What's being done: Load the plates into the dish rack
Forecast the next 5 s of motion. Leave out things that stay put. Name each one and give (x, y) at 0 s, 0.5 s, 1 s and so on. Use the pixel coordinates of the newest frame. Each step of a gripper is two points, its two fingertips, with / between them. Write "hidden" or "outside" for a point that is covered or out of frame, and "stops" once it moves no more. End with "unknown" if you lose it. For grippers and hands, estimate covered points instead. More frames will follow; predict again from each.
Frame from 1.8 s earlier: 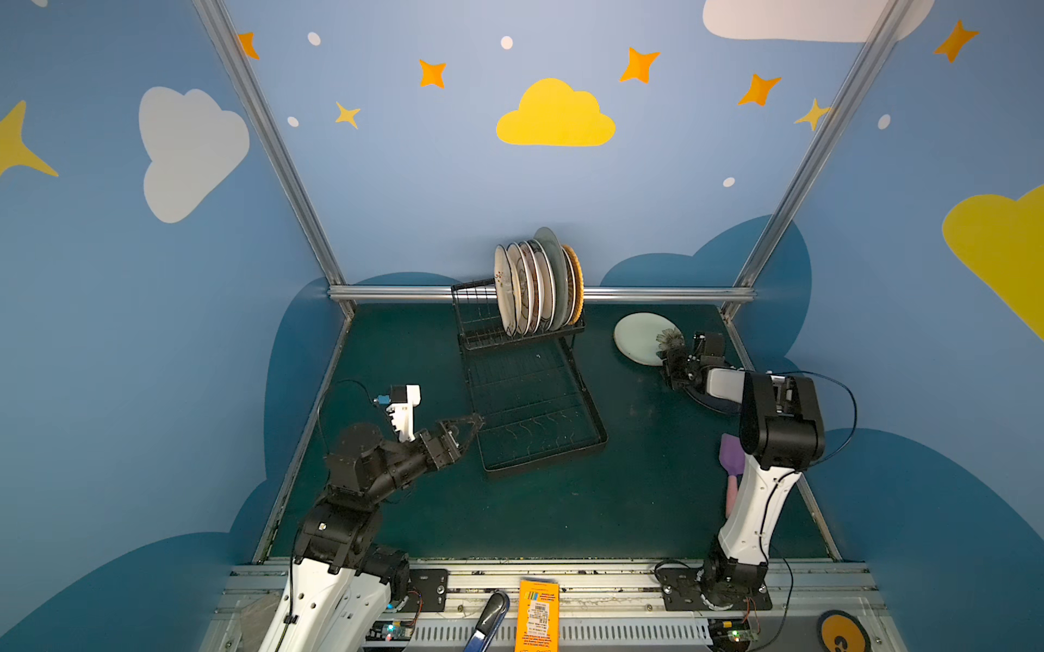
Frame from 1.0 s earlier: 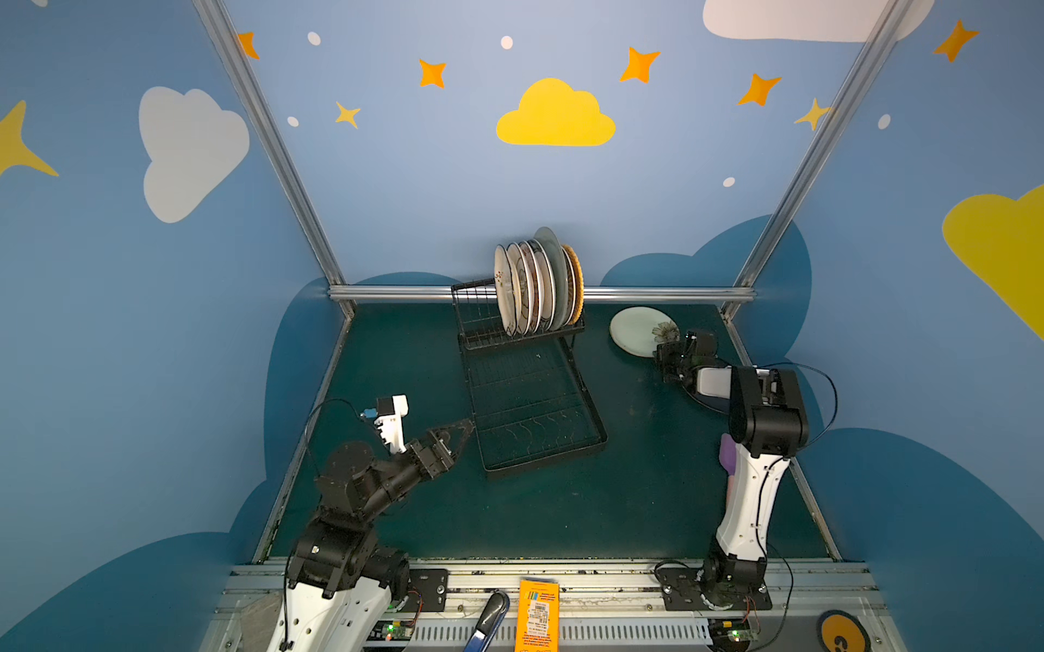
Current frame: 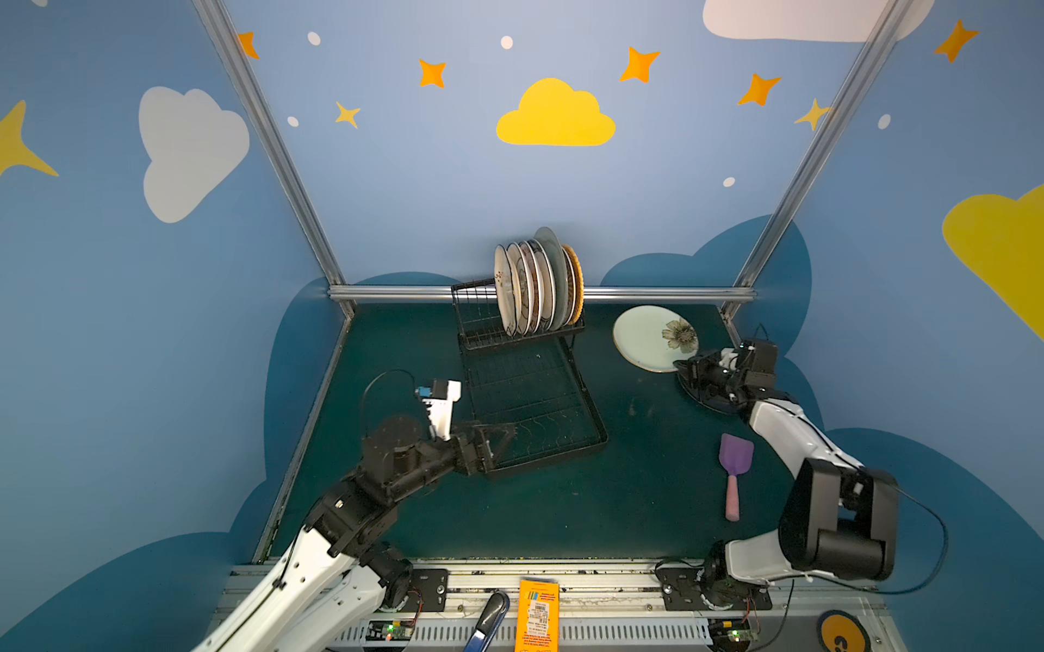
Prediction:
pale green flower plate: (656, 339) (654, 362) (652, 385) (649, 388) (630, 403) (580, 397) (530, 338) (490, 290) stops
robot's left gripper: (488, 421)/(519, 431) (599, 411)/(620, 460) (643, 410)/(641, 448) (656, 402)/(655, 413) (642, 421)/(642, 425) (575, 406)/(579, 412) (461, 267)/(467, 266) (482, 262)/(486, 260) (486, 259)/(490, 258) (492, 270)/(496, 268) (492, 270)/(496, 269)
robot's right gripper: (678, 362)/(678, 363) (686, 392)/(686, 393) (685, 407)/(685, 407) (681, 410)/(681, 411) (674, 385)/(681, 409) (670, 356)/(685, 374) (637, 382)/(655, 392) (637, 391)/(657, 397) stops

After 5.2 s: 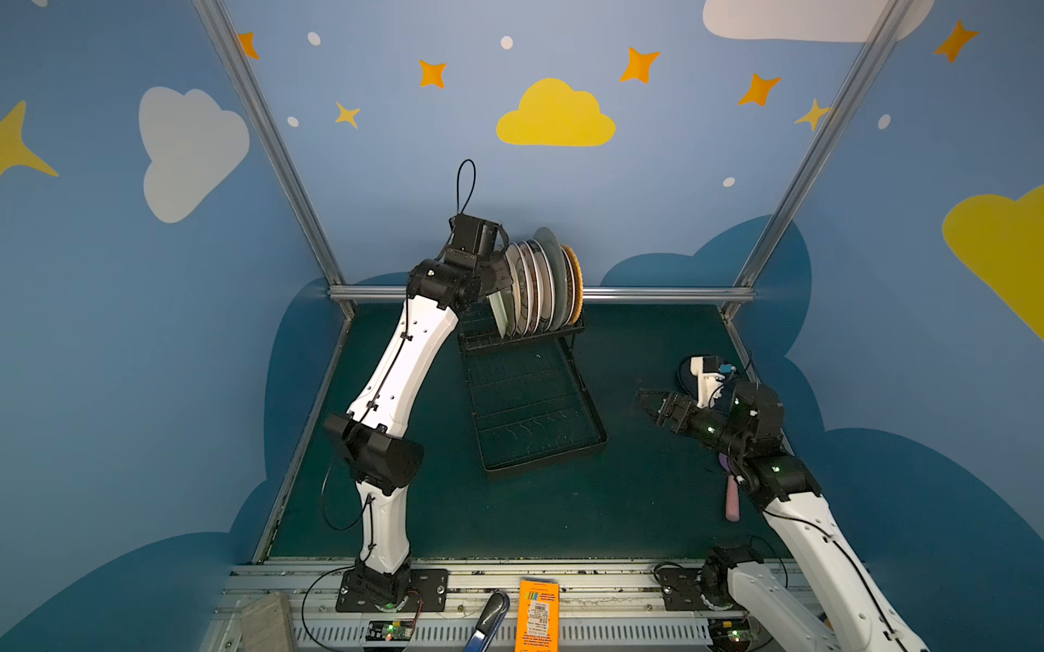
black plate with beige underside: (715, 385) (715, 385) (715, 385) (715, 385) (715, 385) (715, 385) (715, 385) (705, 376) (689, 367) (673, 372) (661, 375)
robot's left gripper: (492, 272)/(496, 270) (489, 266)/(496, 264) (489, 257)/(506, 248) (494, 250)/(512, 239) (433, 295)/(466, 278) (471, 400)/(495, 393) (475, 394)/(496, 388) (469, 397)/(491, 393) (454, 398)/(479, 396) (472, 406)/(499, 410) (475, 401)/(505, 405)
robot's right gripper: (639, 392)/(661, 398) (639, 392)/(661, 398) (639, 392)/(661, 398) (643, 394)/(666, 401) (700, 381)/(723, 406) (734, 400)/(749, 429) (725, 394)/(734, 419) (718, 399)/(719, 405) (707, 391)/(707, 391) (694, 394)/(694, 395) (682, 395)/(683, 402)

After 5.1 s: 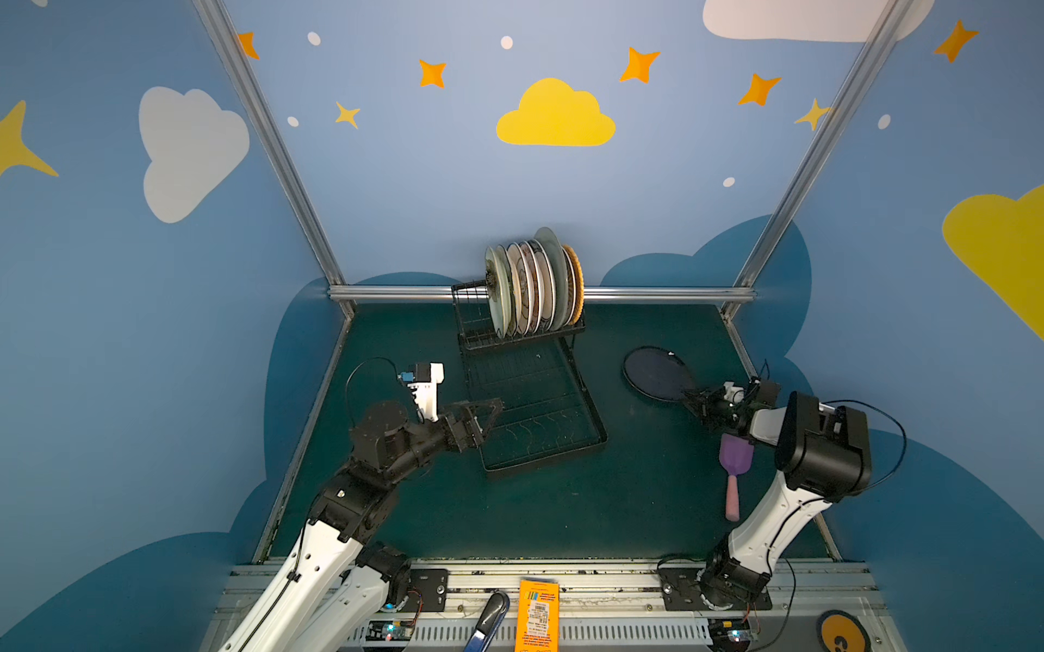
black plate with beige underside: (659, 375) (661, 375) (654, 368) (650, 363) (656, 365) (656, 358) (651, 363) (650, 369) (649, 382) (581, 348) (471, 279)
robot's left gripper: (473, 400)/(503, 405) (468, 399)/(499, 404) (462, 395)/(494, 400) (456, 395)/(490, 402) (508, 407)/(541, 436) (601, 409)/(610, 457) (651, 389)/(647, 421) (654, 368)/(652, 379) (650, 382)/(649, 385) (611, 382)/(613, 387) (485, 281)/(493, 282)
robot's right gripper: (684, 392)/(685, 402) (688, 387)/(689, 395) (682, 385)/(682, 388) (675, 384)/(675, 384) (683, 384)/(683, 384) (684, 381)/(684, 381) (683, 387)/(683, 387) (683, 392)/(683, 392) (684, 371)/(687, 385) (709, 326)/(719, 343) (647, 354)/(664, 355)

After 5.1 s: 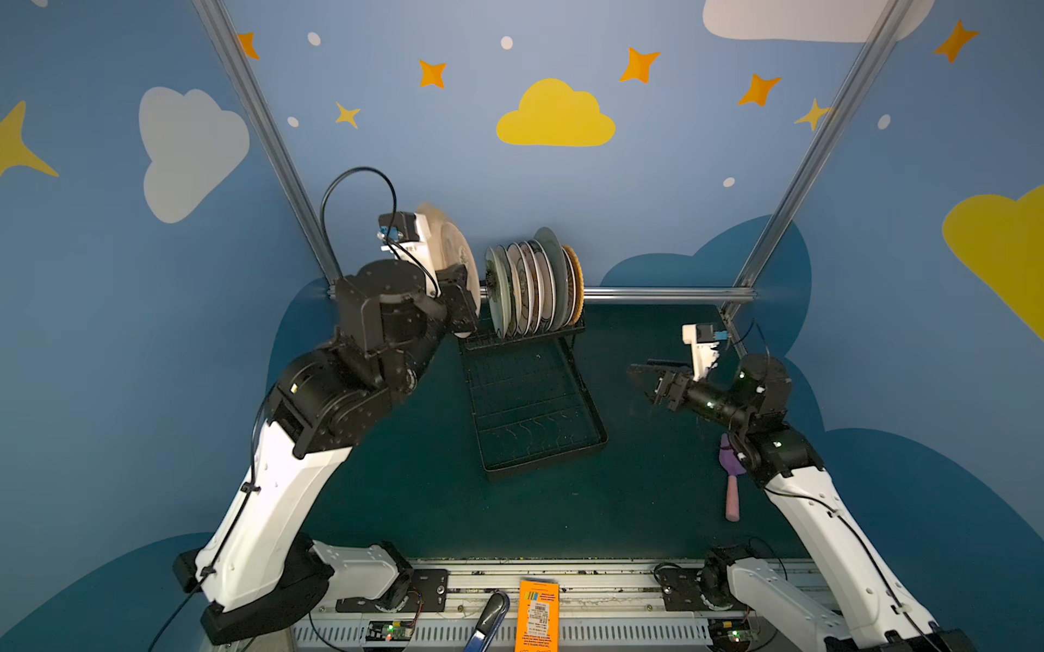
black plate with beige underside: (449, 266) (474, 277) (478, 282) (480, 285) stops
robot's left gripper: (460, 268)/(467, 268) (474, 268)/(479, 266) (473, 267)/(479, 265) (479, 277)/(484, 275) (480, 278)/(485, 277) (483, 282)/(488, 281) (485, 287)/(490, 286) (480, 276)/(492, 274) (478, 266)/(495, 262) (423, 337)/(461, 327) (366, 427)/(409, 407)
robot's right gripper: (629, 368)/(647, 363) (591, 404)/(612, 389) (588, 401)/(609, 387) (586, 400)/(608, 388) (586, 400)/(608, 388) (586, 400)/(607, 389) (584, 400)/(606, 390) (584, 400)/(606, 390) (585, 400)/(607, 389) (631, 356)/(662, 353) (670, 386)/(705, 389)

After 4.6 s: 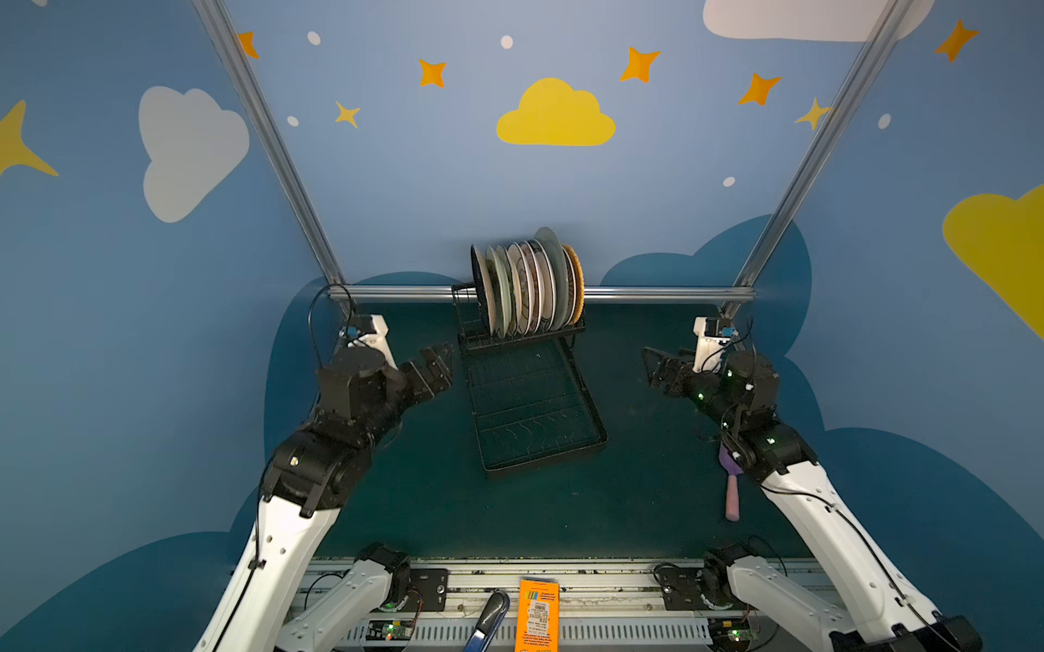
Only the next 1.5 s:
robot's left gripper: (407, 363)/(451, 350) (361, 427)/(402, 408) (372, 417)/(412, 405) (383, 400)/(422, 392)
robot's right gripper: (648, 350)/(681, 351) (672, 389)/(708, 393) (667, 402)/(700, 407) (663, 398)/(696, 401)

